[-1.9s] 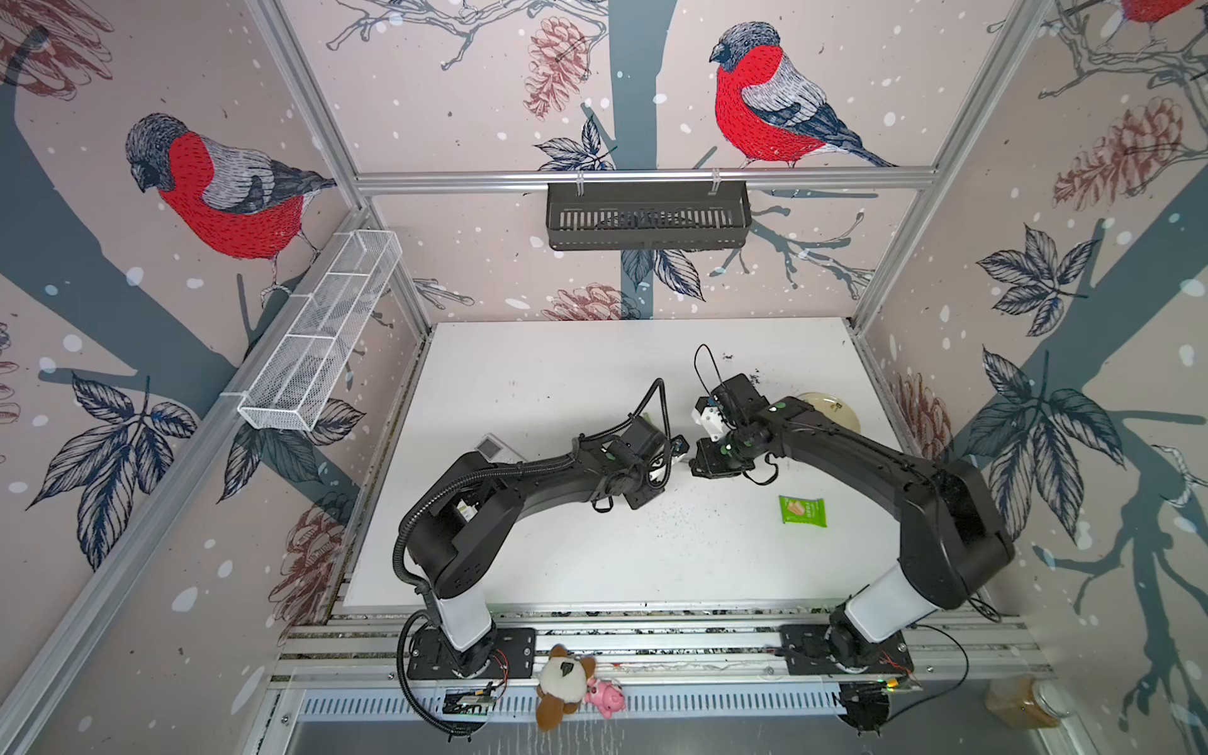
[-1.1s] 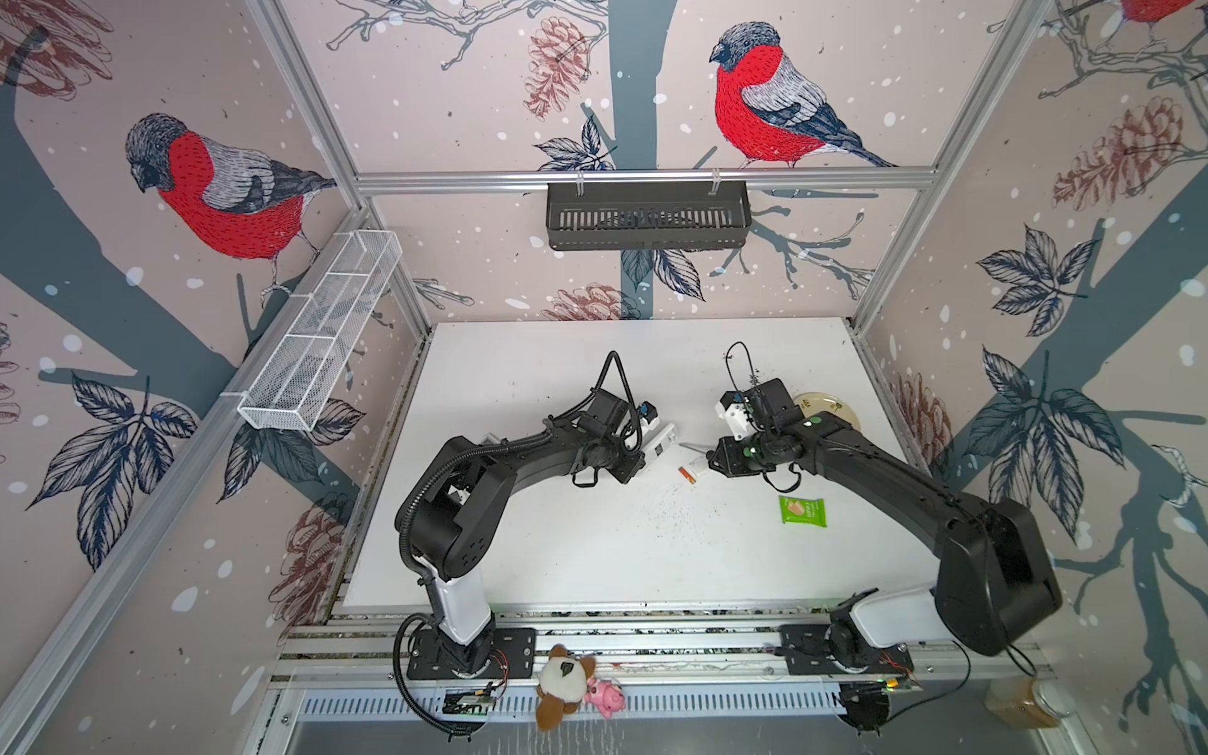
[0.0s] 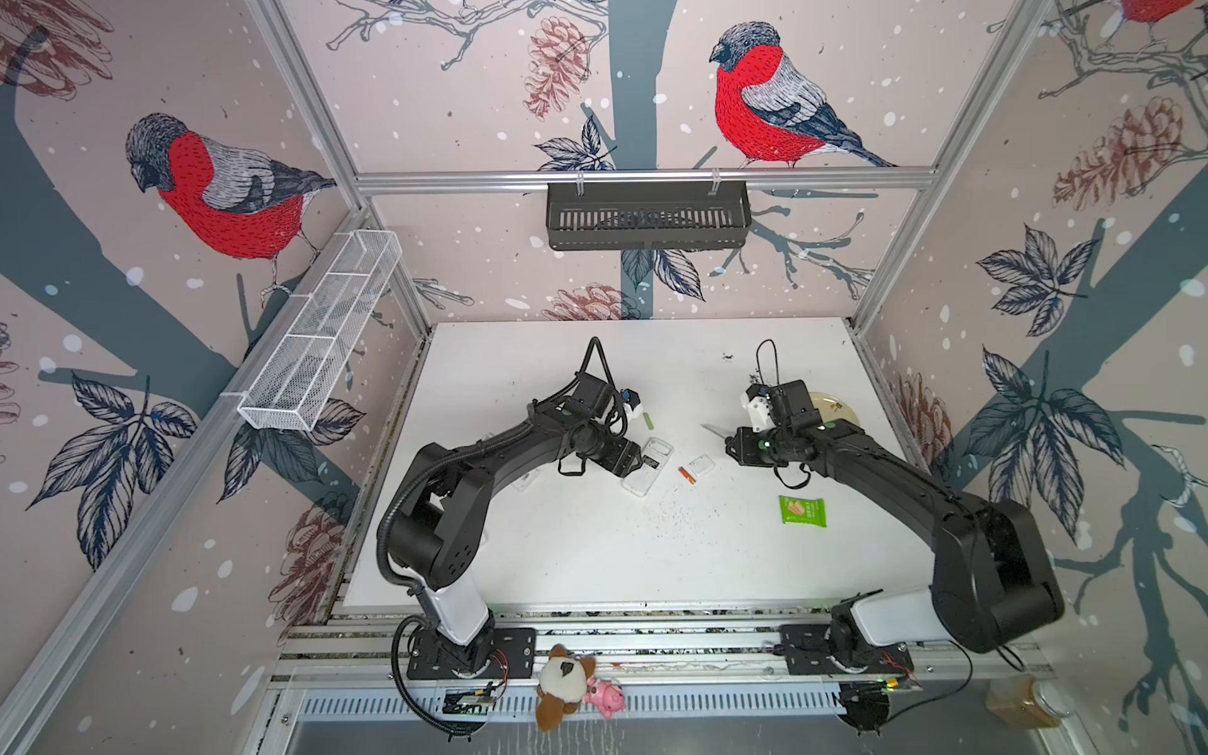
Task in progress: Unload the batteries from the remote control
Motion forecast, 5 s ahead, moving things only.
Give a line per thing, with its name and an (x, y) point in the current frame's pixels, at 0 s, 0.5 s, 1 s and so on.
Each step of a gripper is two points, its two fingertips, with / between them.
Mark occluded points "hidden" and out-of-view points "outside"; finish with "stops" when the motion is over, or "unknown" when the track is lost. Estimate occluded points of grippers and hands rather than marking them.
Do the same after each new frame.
white remote with grey label and green batteries: (515, 468) (515, 468) (515, 468) (515, 468) (515, 468) (515, 464) (540, 453) (539, 455) (538, 456) (544, 452) (575, 430)
small white battery cover: (528, 481) (528, 481) (528, 481) (528, 481) (528, 481) (525, 480) (551, 470) (548, 472) (545, 474) (550, 471) (585, 447)
robot's left gripper: (616, 448)/(641, 463) (577, 391)/(620, 400) (506, 425)/(550, 411) (481, 466)/(521, 444) (479, 470)/(512, 448) (499, 451)/(511, 441) (516, 448)/(538, 424) (517, 442)/(551, 425) (523, 443)/(553, 433) (533, 443)/(554, 435) (566, 419)/(583, 405)
robot's right gripper: (727, 446)/(734, 447) (722, 436)/(728, 437) (729, 447)/(746, 450) (704, 427)/(738, 425) (647, 435)/(676, 423) (638, 430)/(667, 419) (638, 432)/(664, 423) (637, 433)/(662, 424) (635, 434)/(660, 426) (629, 438)/(652, 428) (610, 458)/(632, 443)

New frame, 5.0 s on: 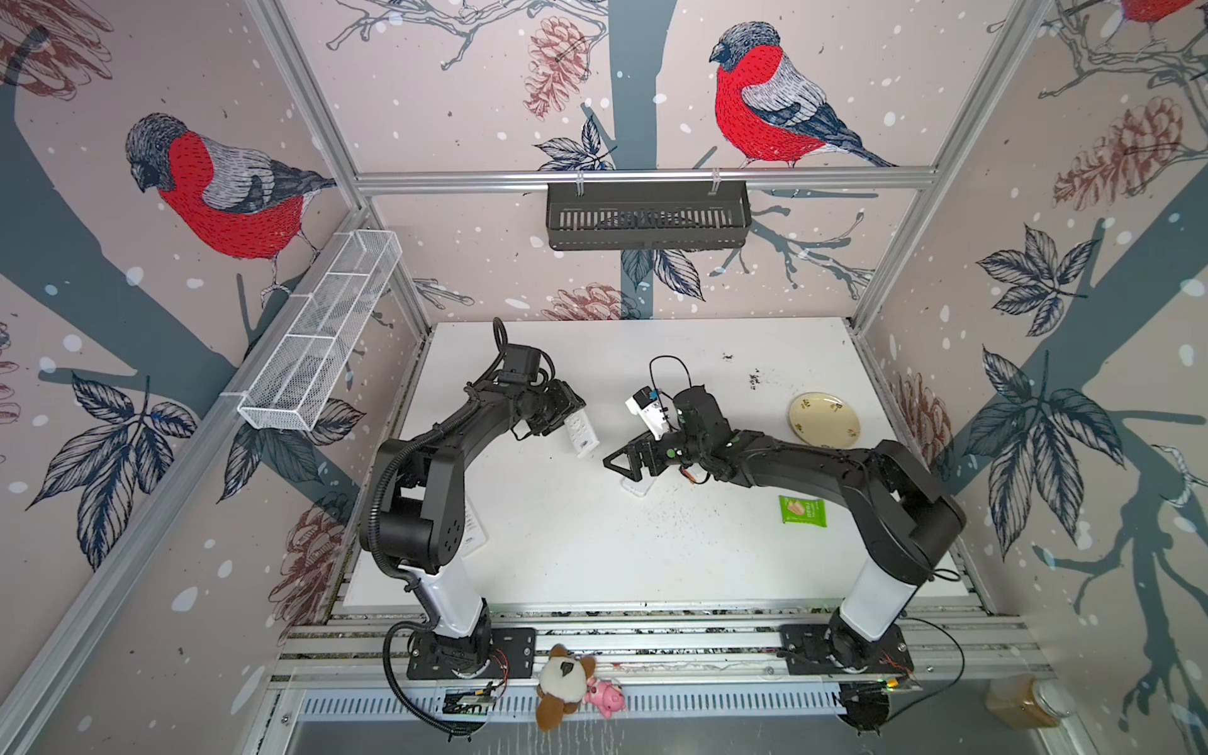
white remote with grey label and green batteries: (578, 428) (592, 416) (607, 404) (644, 388) (642, 403) (631, 404) (608, 397) (604, 385) (602, 385) (598, 385) (589, 388)
small white battery cover: (587, 445) (601, 433) (619, 419) (655, 405) (655, 418) (646, 420) (628, 417) (627, 408) (625, 408) stops
robot's left gripper: (567, 418)/(584, 403) (582, 412)/(597, 396) (584, 405)/(603, 380) (607, 389)/(629, 359) (628, 404)/(643, 381) (627, 391)/(630, 386) (589, 386)/(592, 382) (588, 375)/(591, 373) (590, 374)/(592, 372) (585, 375)/(588, 373) (575, 378)/(579, 376)
robot's right gripper: (608, 459)/(629, 443) (592, 438)/(608, 428) (608, 424)/(610, 423) (661, 409)/(667, 404) (661, 416)/(666, 411) (641, 436)/(671, 408) (672, 408)/(703, 400) (638, 392)/(648, 407) (624, 402)/(632, 415) stops

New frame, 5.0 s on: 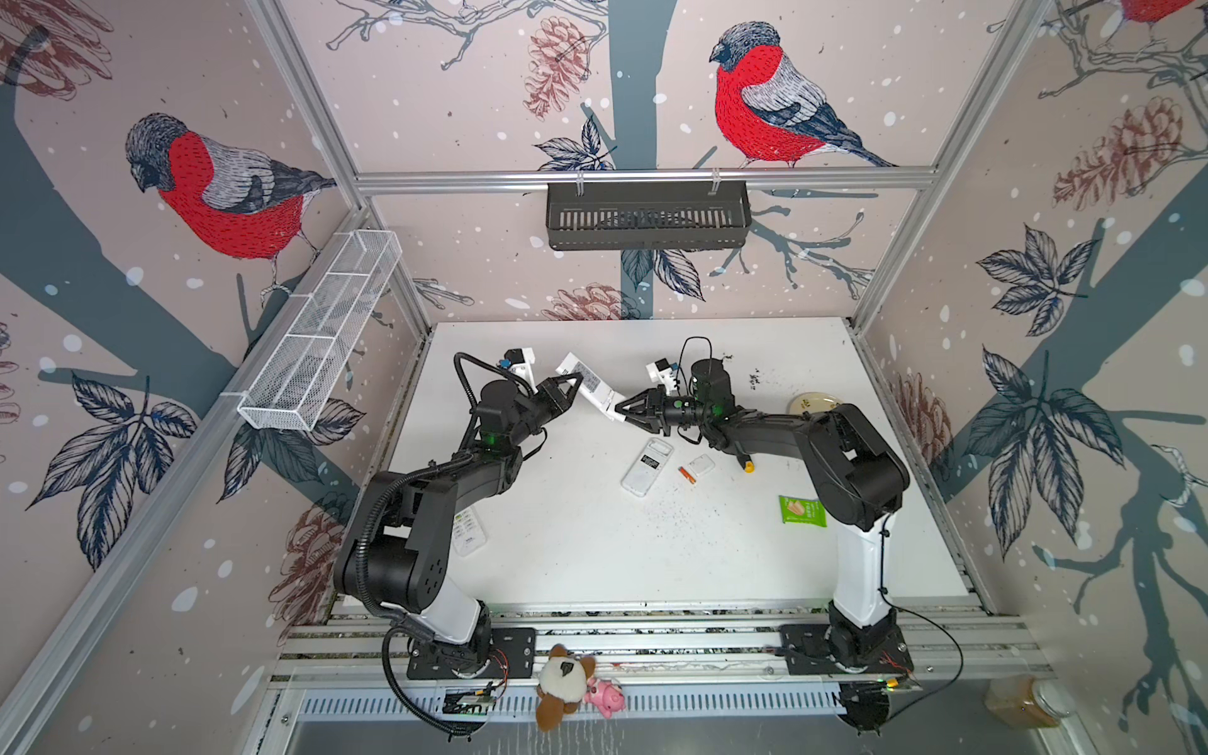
white remote with grey label and green batteries: (591, 387) (564, 398) (548, 409) (553, 424) (565, 453) (593, 498) (606, 493) stops
screwdriver with black and yellow handle: (736, 442) (736, 442) (736, 442) (736, 442) (736, 442) (736, 442) (736, 442) (736, 442) (738, 440) (697, 428) (668, 442)
robot's left gripper: (577, 377)/(580, 375) (551, 390)/(555, 388) (535, 400)/(539, 398) (539, 416)/(542, 413) (553, 448)/(556, 445) (579, 490)/(582, 487) (591, 486)/(593, 483) (583, 489)/(599, 470) (555, 480)/(580, 449) (599, 435)/(621, 407) (622, 428)/(640, 404)
robot's right gripper: (620, 408)/(622, 413) (619, 413)/(620, 414) (614, 406)/(616, 407) (612, 418)/(626, 425) (659, 387)/(682, 397) (718, 441)/(747, 446) (729, 451)/(753, 452) (733, 452)/(750, 453) (737, 450)/(746, 450) (700, 443)/(708, 440) (658, 452)/(666, 447)

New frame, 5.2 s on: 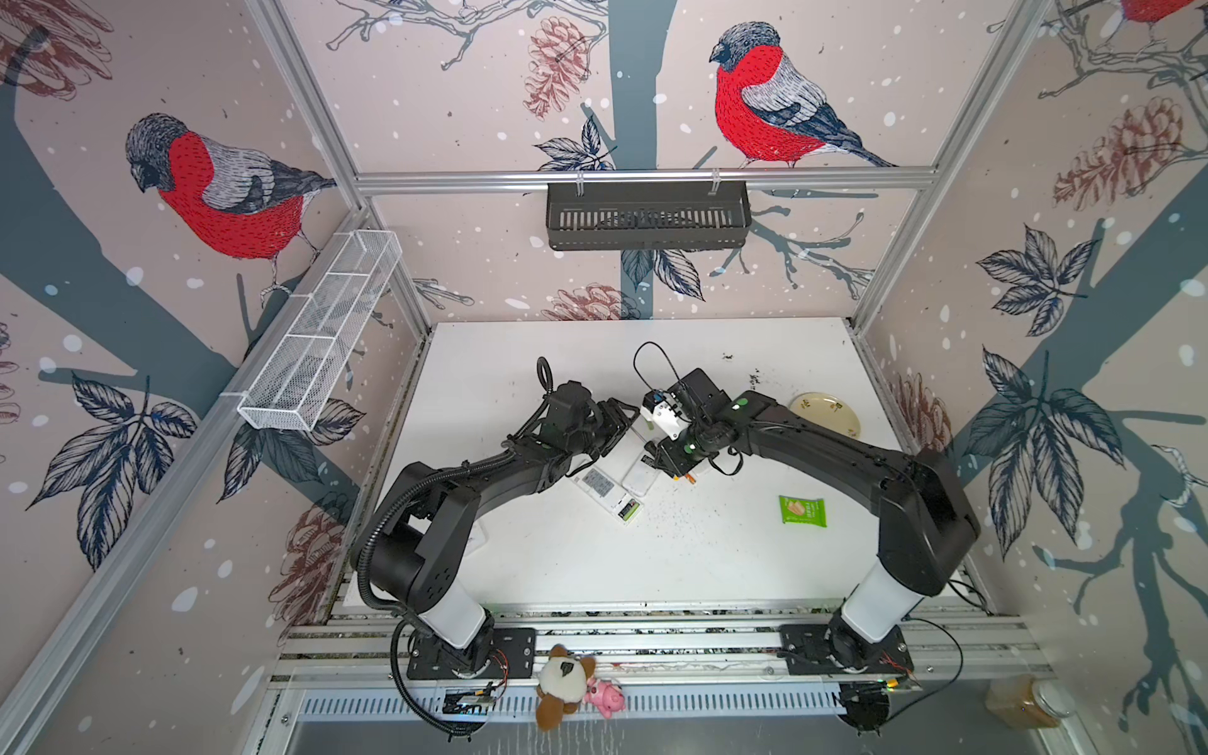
screwdriver with black and yellow handle: (657, 447) (653, 455) (657, 444) (662, 419) (663, 419) (665, 419) (671, 419) (687, 420) (706, 422) (719, 420) (721, 418)
robot's left gripper: (625, 428)/(639, 410) (639, 414)/(639, 413) (635, 413)/(635, 412) (640, 400)/(640, 399) (641, 401)/(641, 399) (640, 401)/(639, 400) (646, 400)/(643, 382) (562, 351)/(580, 321) (569, 387)/(609, 411) (605, 490)/(609, 499) (608, 520)/(609, 520)
robot's right gripper: (656, 460)/(663, 456) (664, 452)/(671, 448) (686, 413)/(711, 393) (664, 440)/(691, 414) (660, 429)/(681, 410) (661, 419)/(666, 414) (671, 423)/(675, 419) (695, 429)/(700, 425) (712, 430)/(718, 428) (721, 426)/(727, 424) (721, 419)/(727, 417)

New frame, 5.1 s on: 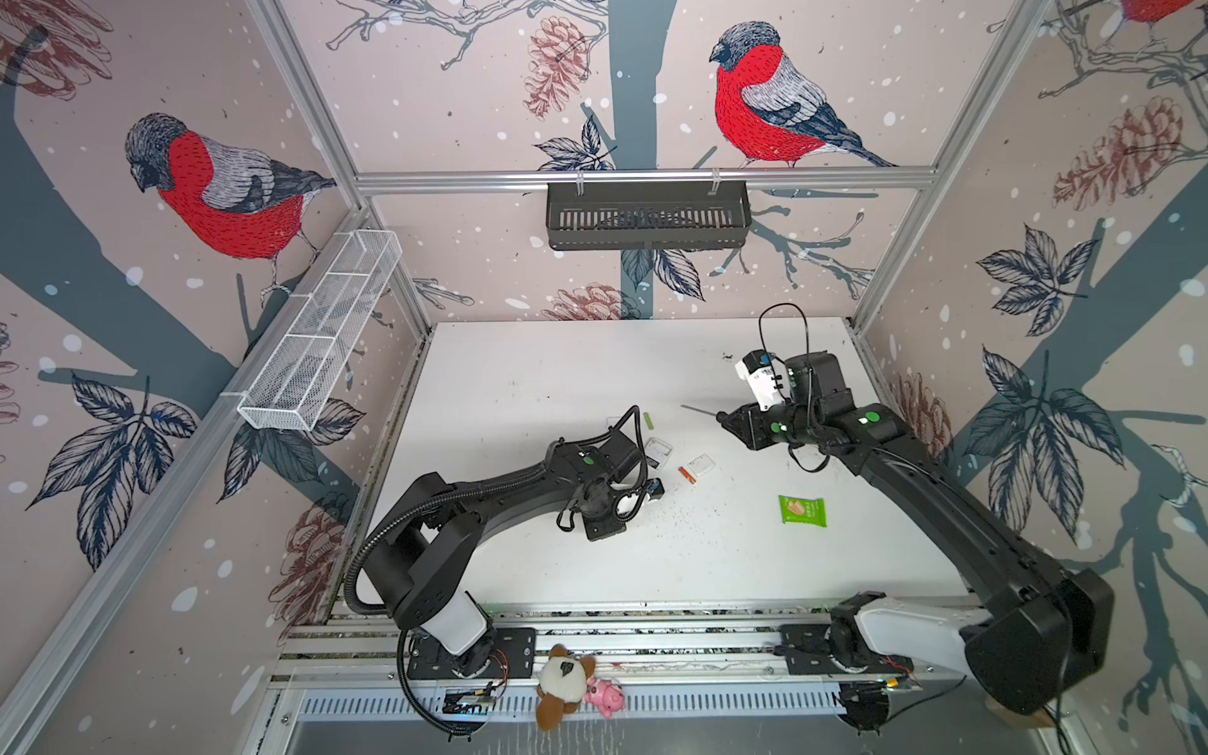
white remote with grey label and green batteries: hidden hidden hidden hidden hidden hidden (597, 479) (615, 482) stops
screwdriver with black and yellow handle: (721, 417) (725, 417) (726, 417) (715, 417) (702, 419) (684, 430) (665, 440) (671, 449) stops
robot's left gripper: (611, 522)/(611, 522) (620, 526)/(620, 526) (634, 493)/(634, 494) (621, 457)/(638, 480) (576, 484)/(599, 508) (570, 486)/(591, 506) (577, 491)/(594, 508) (593, 492)/(609, 512) stops
robot's right gripper: (722, 422)/(728, 420) (725, 424)/(732, 423) (726, 423)/(733, 421) (727, 426)/(733, 425) (693, 420)/(699, 418) (665, 426)/(671, 424) (663, 440)/(669, 438) (663, 456)/(669, 454) stops

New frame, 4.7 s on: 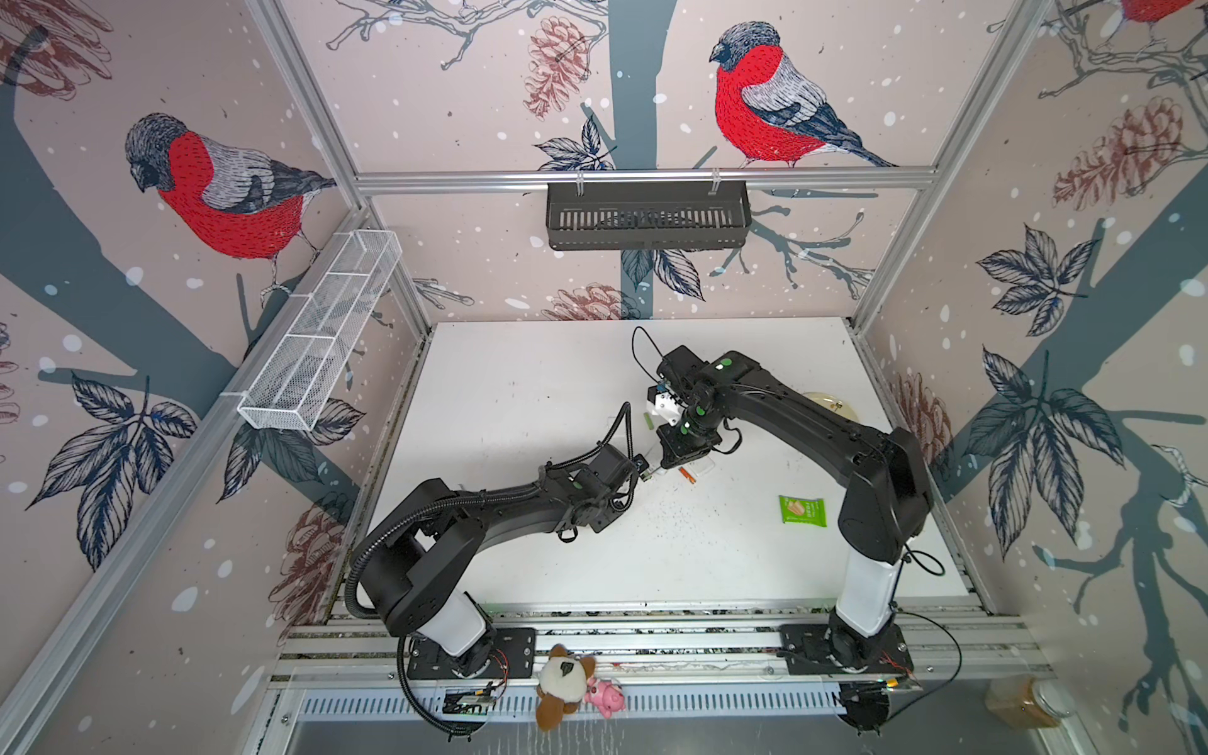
screwdriver with black and yellow handle: (676, 455) (676, 455) (678, 455) (678, 464) (678, 472) (678, 481) (675, 474) (676, 466) (683, 457) (691, 452) (697, 449)
robot's right gripper: (663, 464)/(670, 462) (665, 464)/(671, 461) (666, 464)/(673, 462) (666, 469)/(673, 467) (669, 481)/(675, 478) (670, 486)/(676, 484) (669, 477)/(675, 475) (669, 473)/(675, 471) (675, 465)/(682, 464) (681, 464)/(688, 462) (686, 457)/(693, 456)

